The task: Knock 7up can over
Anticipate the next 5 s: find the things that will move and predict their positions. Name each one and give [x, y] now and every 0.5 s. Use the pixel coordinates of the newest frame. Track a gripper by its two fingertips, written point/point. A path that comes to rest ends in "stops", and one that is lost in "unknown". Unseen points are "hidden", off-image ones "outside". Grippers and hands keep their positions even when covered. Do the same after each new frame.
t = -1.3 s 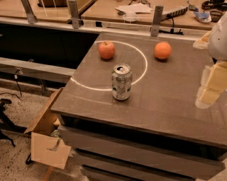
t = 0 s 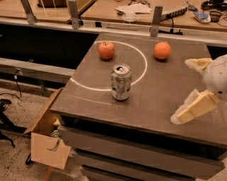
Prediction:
silver 7up can: [122, 82] [122, 82] [122, 82] [122, 82] [122, 82] [122, 82] [122, 82] [120, 79] [121, 75] [124, 71] [125, 74]
robot gripper with yellow fingers: [186, 62]/[173, 120] [177, 63]/[162, 120] [172, 65]/[155, 119] [168, 69]/[146, 119] [157, 72]/[132, 115] [148, 69]/[122, 107] [138, 66]/[114, 99] [126, 65]/[111, 87] [123, 62]/[114, 83] [124, 58]/[119, 82] [122, 62]/[122, 86]

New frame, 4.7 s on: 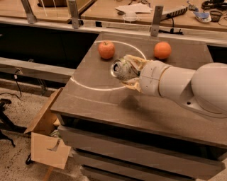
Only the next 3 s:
silver 7up can: [125, 70] [126, 74] [129, 75] [128, 78] [129, 79] [130, 80] [131, 81]
robot gripper with yellow fingers: [125, 57]/[121, 82] [122, 62]/[124, 87] [123, 65]/[129, 87] [122, 63]/[139, 93] [120, 52]/[151, 97] [145, 38]/[161, 91] [189, 18]/[179, 80]

